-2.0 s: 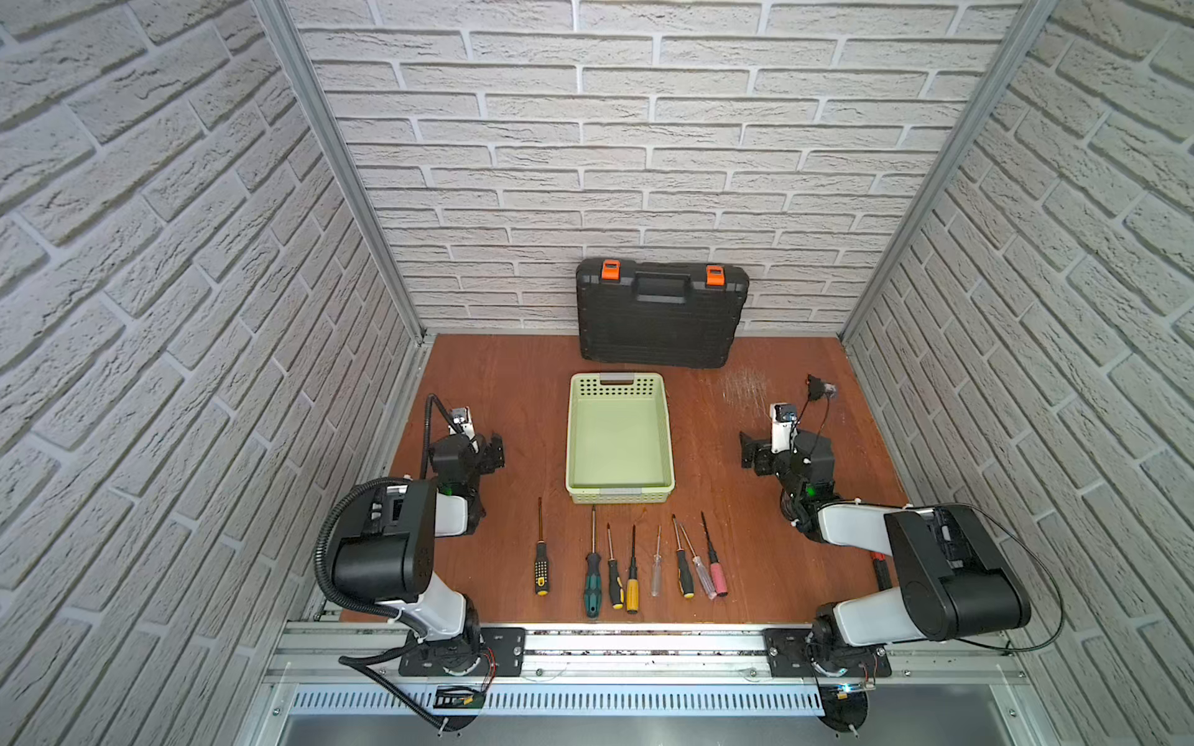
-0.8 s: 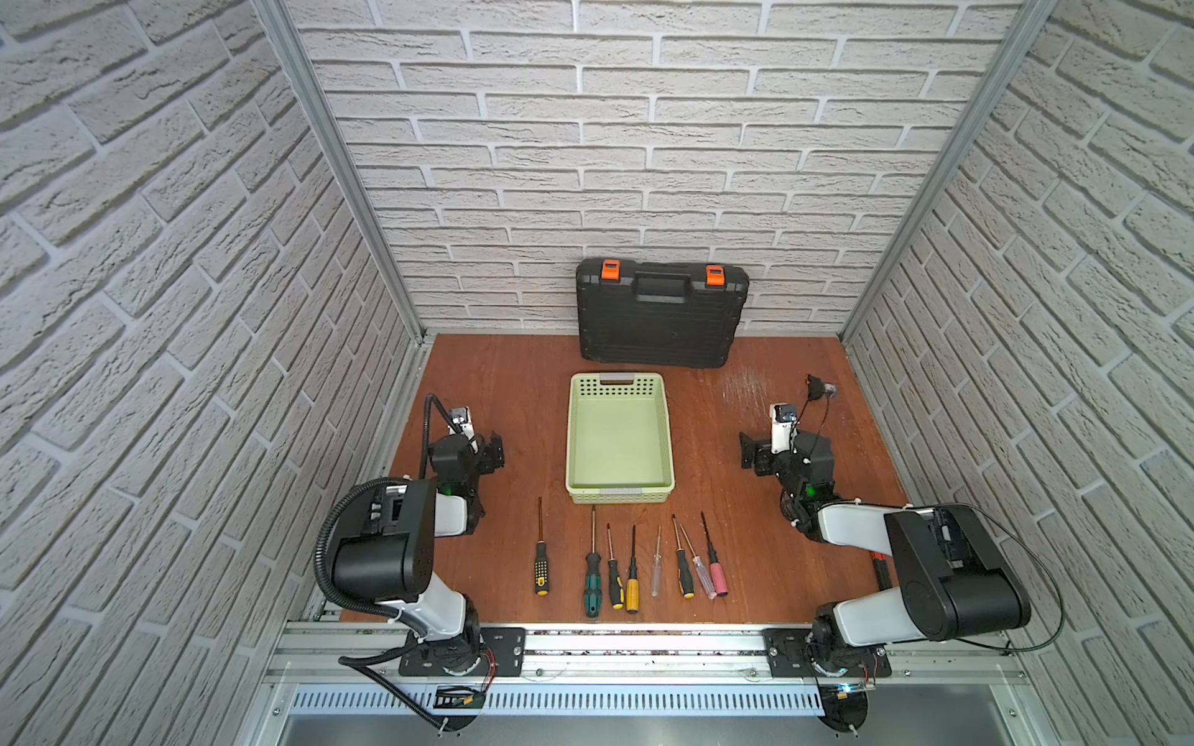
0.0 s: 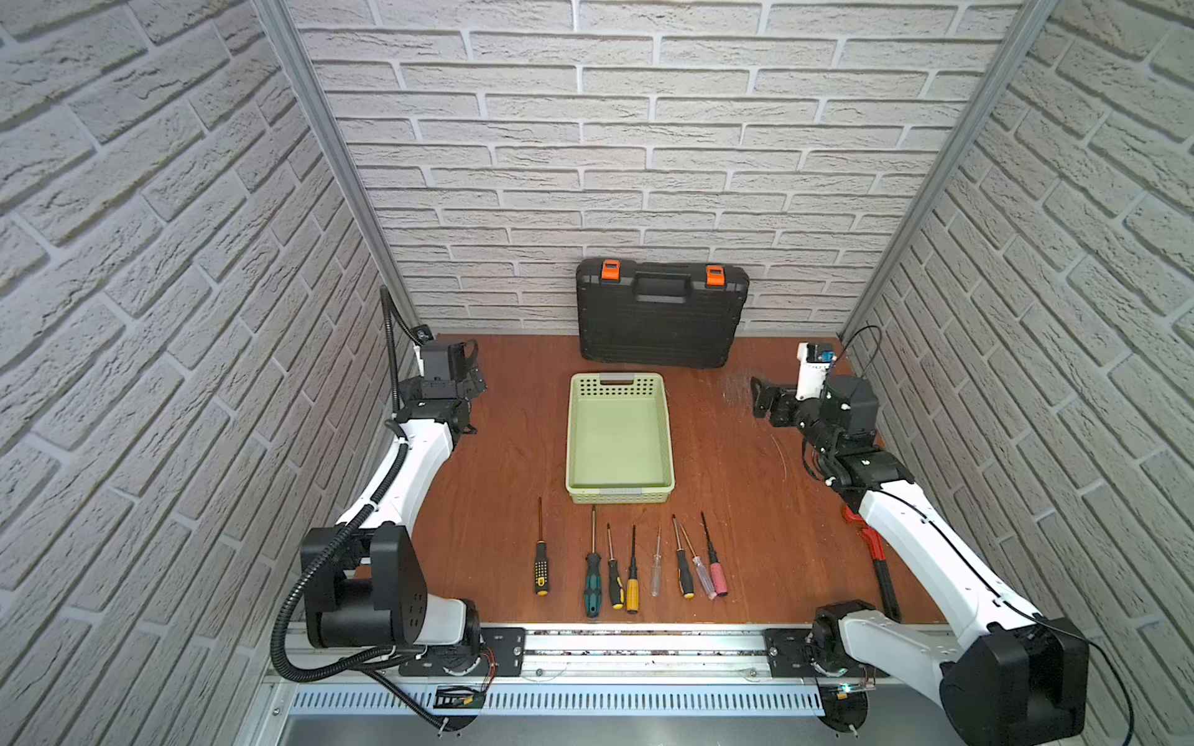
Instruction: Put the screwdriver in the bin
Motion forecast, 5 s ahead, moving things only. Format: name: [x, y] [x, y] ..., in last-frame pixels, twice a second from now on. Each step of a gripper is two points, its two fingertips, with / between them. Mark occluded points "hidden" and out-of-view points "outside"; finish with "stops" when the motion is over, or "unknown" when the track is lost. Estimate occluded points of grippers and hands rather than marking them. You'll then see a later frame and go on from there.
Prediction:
pink-handled screwdriver: [714, 558] [714, 558] [714, 558] [714, 558] [714, 558] [718, 558] [712, 531] [691, 476] [621, 449] stops
robot's left gripper: [418, 386]/[465, 369] [462, 443]/[509, 430] [466, 455]/[511, 438] [463, 460]/[509, 442] [461, 465]/[507, 446] [458, 464]/[505, 445] [453, 464]/[500, 446] [444, 465]/[491, 445] [431, 463]/[480, 440] [428, 467]/[477, 444] [427, 473]/[476, 450]
robot's right gripper: [752, 380]/[796, 380] [708, 463]/[747, 457] [709, 554]/[738, 548] [702, 564]/[726, 560] [705, 565]/[726, 562] [711, 572]/[728, 569] [716, 571]/[726, 569] [686, 483]/[696, 483] [617, 463]/[625, 464] stops

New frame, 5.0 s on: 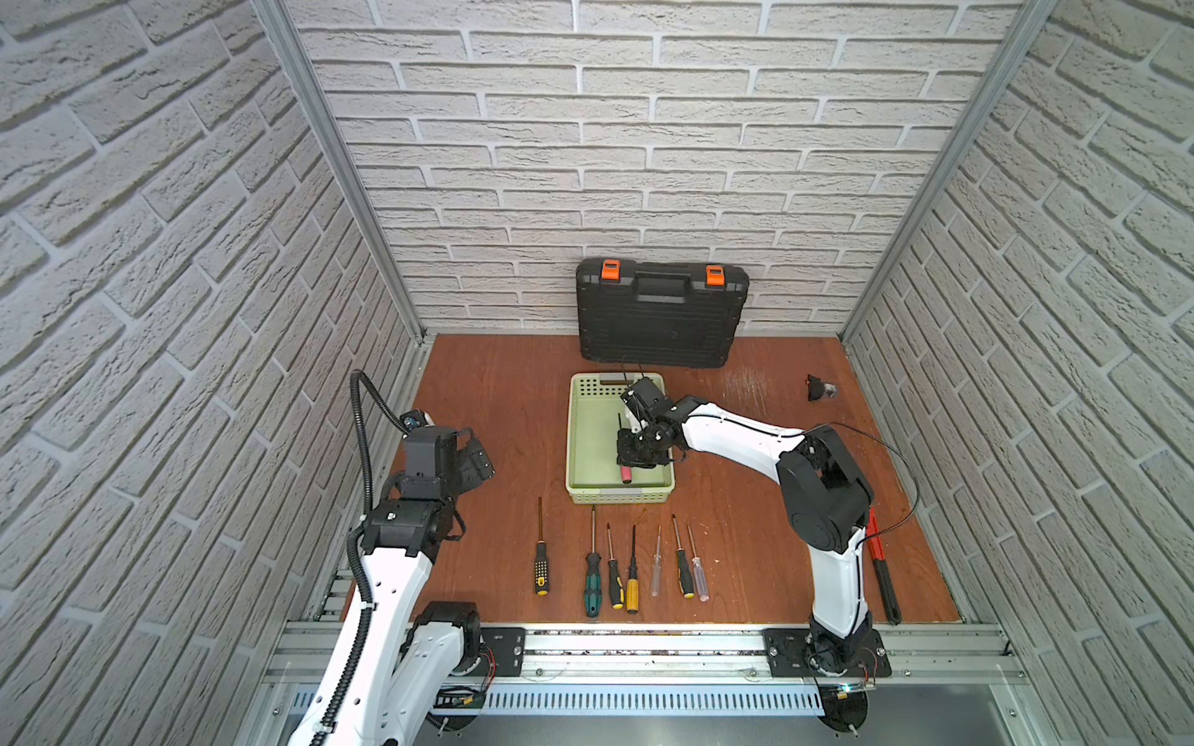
black and yellow patterned screwdriver: [541, 550] [541, 550] [541, 550] [541, 550] [541, 550] [541, 550] [541, 550] [539, 541] [545, 489] [585, 422] [602, 433]
robot's left gripper: [427, 473]/[476, 450] [435, 471]/[483, 448] [464, 470]/[508, 449] [504, 504]/[539, 486] [524, 564]/[555, 555] [528, 582]/[556, 576] [535, 582]/[550, 579] [533, 575]/[546, 573] [531, 515]/[544, 510] [589, 441]/[600, 439] [607, 456]/[618, 455]
robot's right gripper: [619, 461]/[627, 462] [620, 459]/[631, 460] [617, 461]/[634, 462] [607, 406]/[626, 405] [613, 435]/[630, 431] [610, 421]/[626, 418] [604, 424]/[618, 422] [602, 432]/[616, 430] [600, 425]/[614, 422] [631, 431]/[646, 428] [659, 451]/[674, 448]

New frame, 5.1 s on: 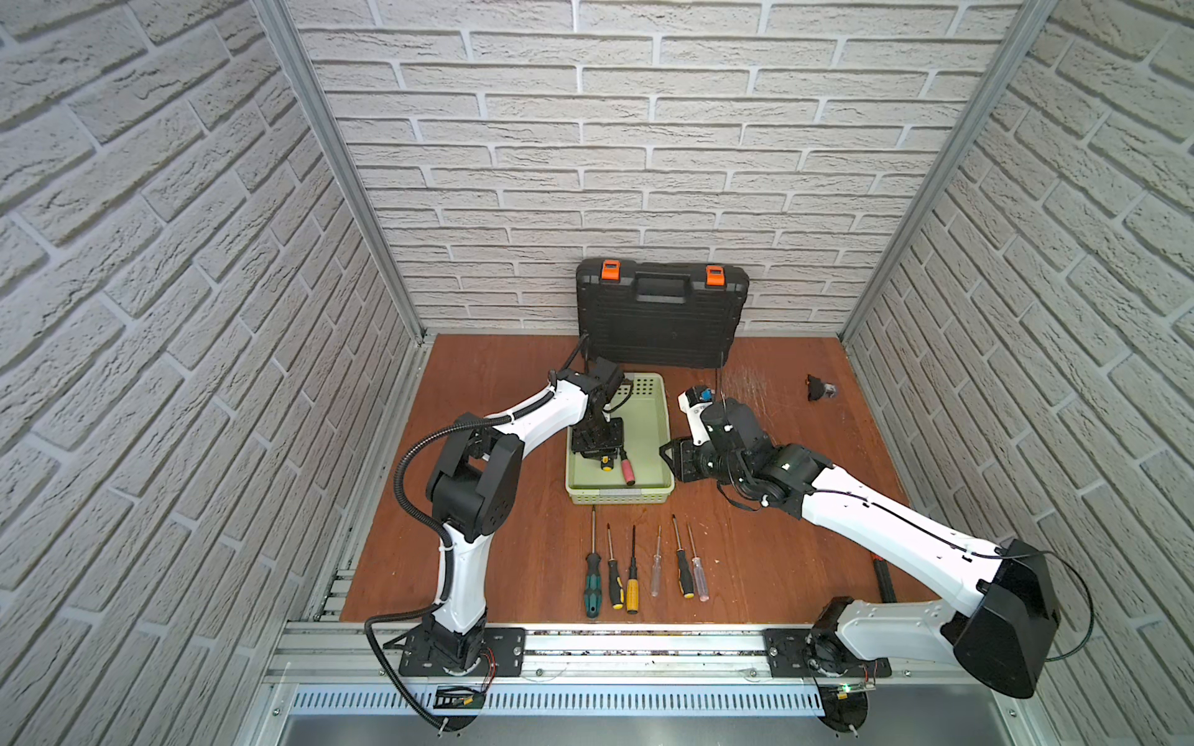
robot's left gripper: [607, 459]/[618, 457] [607, 467]/[618, 466] [604, 470]/[619, 469] [598, 450]/[617, 448] [542, 450]/[564, 446] [507, 504]/[530, 499] stops
robot's right gripper: [660, 451]/[675, 449] [658, 461]/[673, 458] [657, 460]/[672, 457] [656, 460]/[671, 457] [660, 472]/[677, 466] [671, 506]/[689, 497] [691, 548]/[710, 542] [694, 567]/[711, 562] [694, 578]/[710, 574] stops

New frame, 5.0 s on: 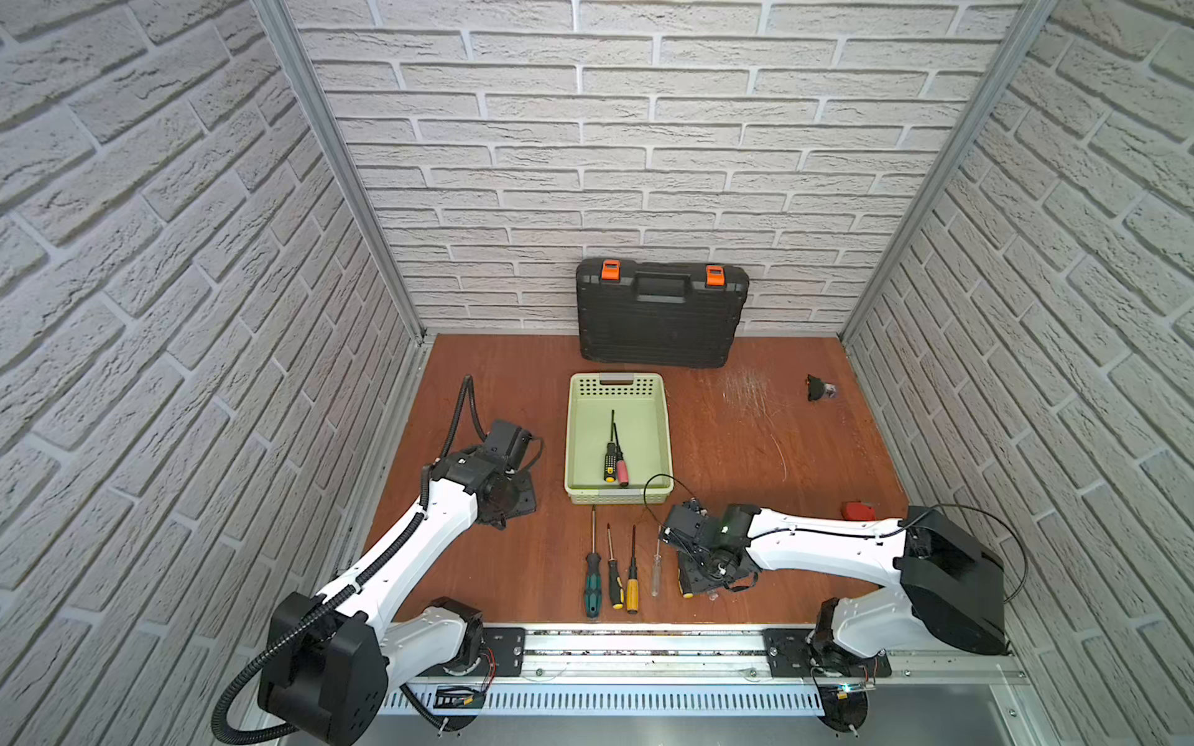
clear-handled screwdriver with red core: [703, 567] [683, 474] [642, 430] [631, 438] [631, 445] [631, 452] stops
robot's left gripper: [504, 508]/[528, 502] [491, 503]/[515, 495] [482, 507]/[507, 498] [487, 512]/[511, 502] [492, 523]/[514, 512] [497, 522]/[519, 511] [501, 520]/[524, 508] [516, 526]/[537, 516] [546, 562]/[569, 559] [580, 575]/[603, 577] [586, 579]/[606, 580]
robot's right gripper: [701, 577]/[708, 574] [692, 485]/[700, 484] [631, 444]/[638, 442] [629, 452]/[635, 451] [630, 459]/[637, 458] [629, 464]/[635, 463] [626, 465]/[638, 462] [624, 454]/[636, 449] [631, 431]/[646, 425] [643, 445]/[659, 439] [646, 452]/[661, 447]

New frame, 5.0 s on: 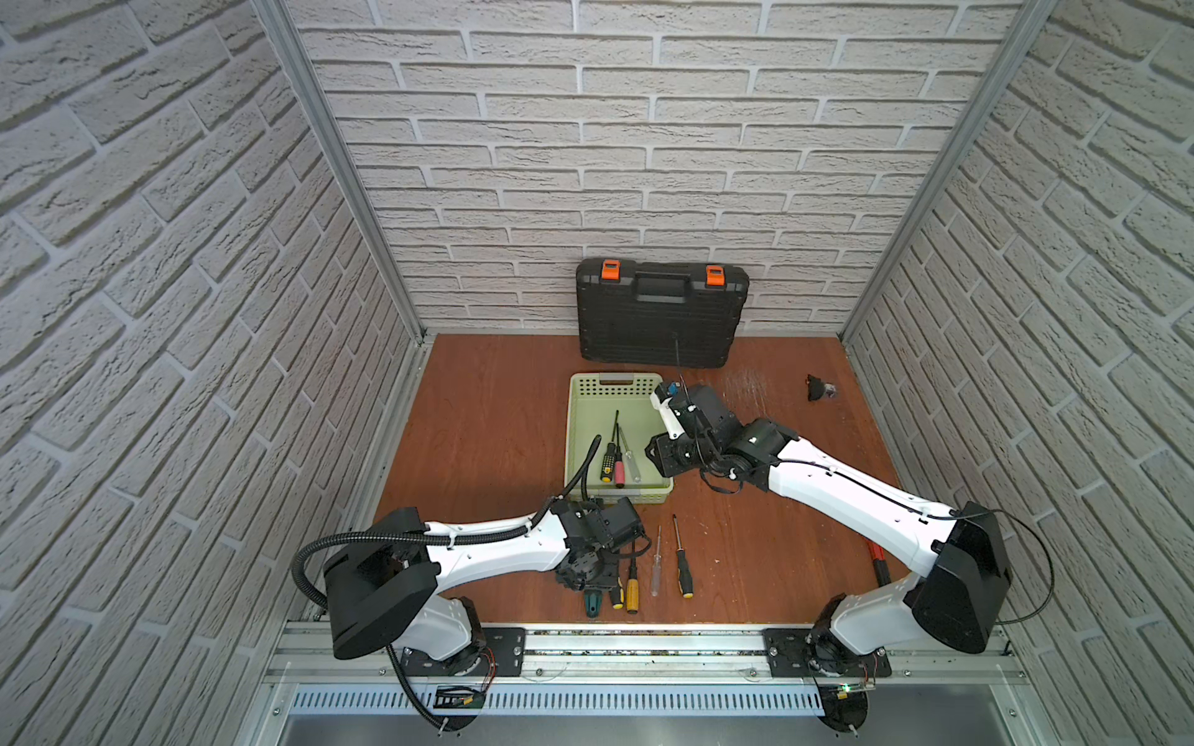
green-handled screwdriver: [593, 567] [588, 567] [580, 569] [567, 556] [583, 470] [594, 434] [591, 440] stops
robot's left gripper: [586, 579]/[606, 580] [585, 585]/[599, 585] [573, 586]/[587, 586] [562, 572]/[576, 570] [585, 477]/[598, 475] [592, 448]/[604, 448] [587, 453]/[599, 453] [588, 460]/[600, 460] [589, 460]/[601, 460] [587, 441]/[608, 440] [556, 448]/[580, 446]
robot's right gripper: [646, 452]/[661, 447] [646, 452]/[660, 447] [630, 443]/[644, 439] [613, 427]/[629, 422] [627, 440]/[643, 435] [646, 451]/[662, 447] [647, 455]/[663, 451] [644, 459]/[660, 455] [642, 463]/[658, 458] [644, 456]/[660, 452] [671, 482]/[688, 476]

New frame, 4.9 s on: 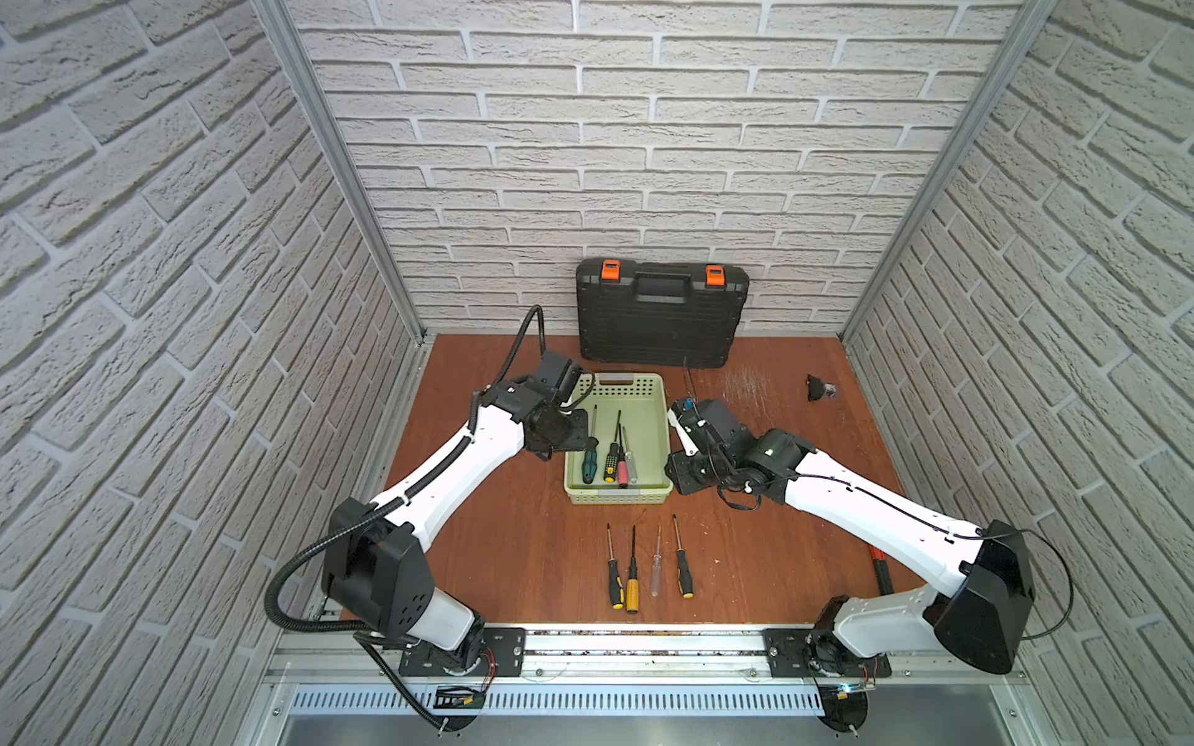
black screwdriver with yellow end cap: [683, 559] [683, 559] [683, 559] [683, 559] [684, 559] [665, 507] [629, 433] [629, 437] [631, 443] stops
robot's left gripper: [563, 441]/[587, 439] [532, 484]/[556, 481] [525, 484]/[550, 481] [520, 485]/[546, 481] [517, 482]/[542, 478] [514, 461]/[540, 456] [500, 469]/[527, 462] [499, 476]/[526, 469] stops
robot's right gripper: [666, 471]/[683, 466] [674, 545]/[695, 535] [672, 569]/[694, 562] [677, 580]/[696, 574] [681, 579]/[691, 576] [658, 522]/[669, 517] [620, 446]/[630, 444] [627, 453]/[637, 451] [631, 461]/[640, 459] stops

